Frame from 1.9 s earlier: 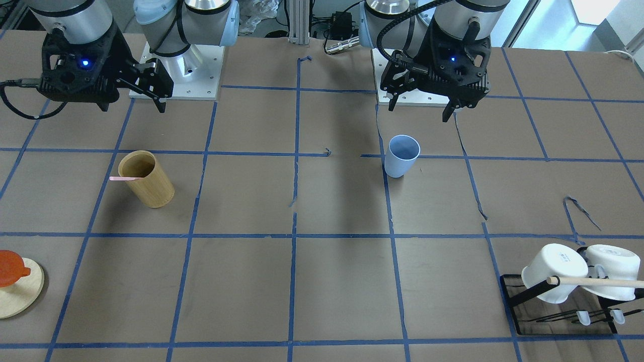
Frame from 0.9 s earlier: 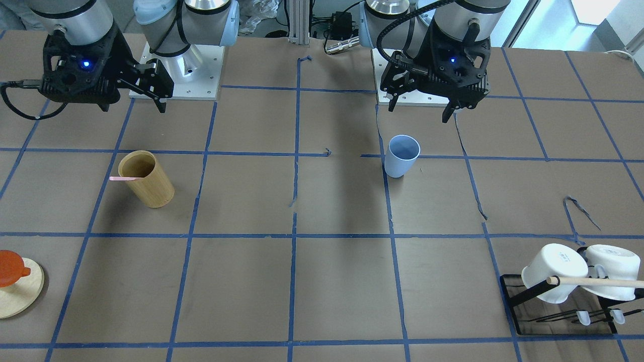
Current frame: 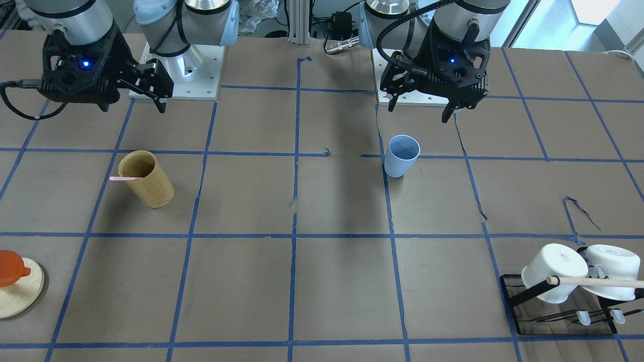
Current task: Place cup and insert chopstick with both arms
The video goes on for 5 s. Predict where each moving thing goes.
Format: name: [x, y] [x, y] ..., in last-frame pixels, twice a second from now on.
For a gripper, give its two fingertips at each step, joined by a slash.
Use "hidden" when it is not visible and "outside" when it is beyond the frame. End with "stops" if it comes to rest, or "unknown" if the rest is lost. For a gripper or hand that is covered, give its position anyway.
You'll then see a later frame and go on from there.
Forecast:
robot's left gripper: [442, 118]/[394, 108] [443, 118]/[394, 109] [447, 118]/[398, 110] [446, 118]/[398, 109] [446, 118]/[398, 109] [446, 117]/[398, 109] [447, 117]/[400, 108] [450, 117]/[403, 108] [450, 115]/[403, 106] [455, 115]/[409, 106] [456, 115]/[410, 106]
robot's right gripper: [162, 110]/[110, 108] [161, 110]/[109, 108] [162, 110]/[110, 108] [161, 111]/[109, 109] [155, 126]/[102, 123] [153, 141]/[101, 140] [123, 161]/[71, 163] [130, 183]/[81, 185] [130, 184]/[97, 186] [124, 183]/[106, 184] [124, 182]/[111, 183]

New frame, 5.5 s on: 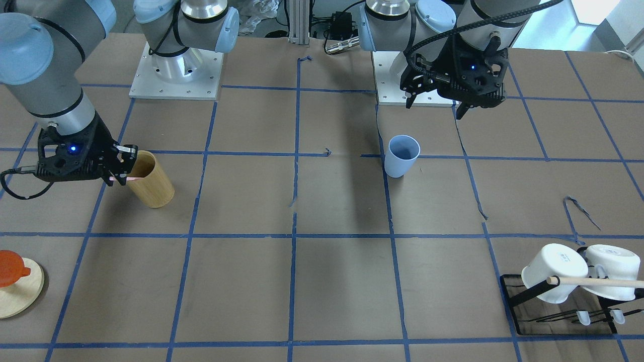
light blue cup: [401, 156] [401, 156] [401, 156] [401, 156] [401, 156] [401, 156] [401, 156] [401, 156] [402, 157] [404, 163] [384, 163]
pink chopstick: [139, 179] [135, 178] [132, 176] [121, 170] [111, 168] [103, 170] [102, 174] [105, 178] stops
robot's left gripper: [458, 114]/[412, 105] [468, 117]/[424, 106] [468, 117]/[424, 105] [464, 116]/[418, 106] [441, 105]/[393, 101] [436, 103]/[389, 99] [421, 106]/[380, 103] [414, 132]/[381, 130] [404, 146]/[374, 143] [390, 149]/[384, 148] [389, 161]/[387, 161]
robot's right gripper: [123, 182]/[112, 182] [120, 182]/[114, 182] [115, 180]/[110, 180] [97, 169]/[91, 170] [80, 163]/[74, 164] [74, 164]/[67, 165] [76, 170]/[69, 171] [77, 175]/[71, 176] stops

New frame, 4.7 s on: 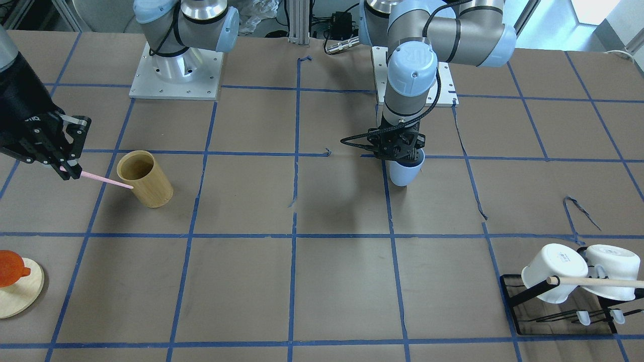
light blue cup: [406, 166] [362, 160] [318, 155] [291, 153] stops
pink chopstick: [105, 179] [105, 180] [105, 181] [105, 181] [107, 180] [122, 180] [166, 172] [209, 164] [247, 155] [268, 144] [279, 137]
robot's left gripper: [392, 155]/[391, 155] [360, 163]/[358, 163] [289, 152]/[287, 152] [281, 145]/[275, 146] [296, 144]/[261, 146] [312, 98]/[268, 96] [349, 90]/[304, 87] [434, 119]/[386, 111] [440, 126]/[389, 120] [428, 125]/[378, 119] [429, 124]/[379, 117]
robot's right gripper: [77, 175]/[71, 176] [77, 175]/[70, 176] [77, 176]/[70, 177] [77, 176]/[71, 177] [79, 175]/[73, 176] [100, 172]/[94, 173] [143, 170]/[137, 170] [195, 153]/[190, 153] [250, 133]/[244, 133] [268, 125]/[263, 125] [273, 122]/[268, 121]

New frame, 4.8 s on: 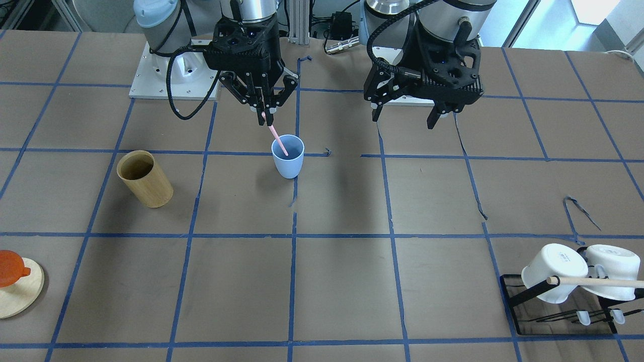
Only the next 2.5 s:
pink chopstick: [278, 139] [281, 136] [283, 147] [284, 158] stops
robot's right gripper: [271, 122]/[266, 122] [273, 123]/[269, 122] [273, 126]/[267, 125] [285, 123]/[250, 119] [242, 126]/[194, 121] [174, 124]/[124, 121]

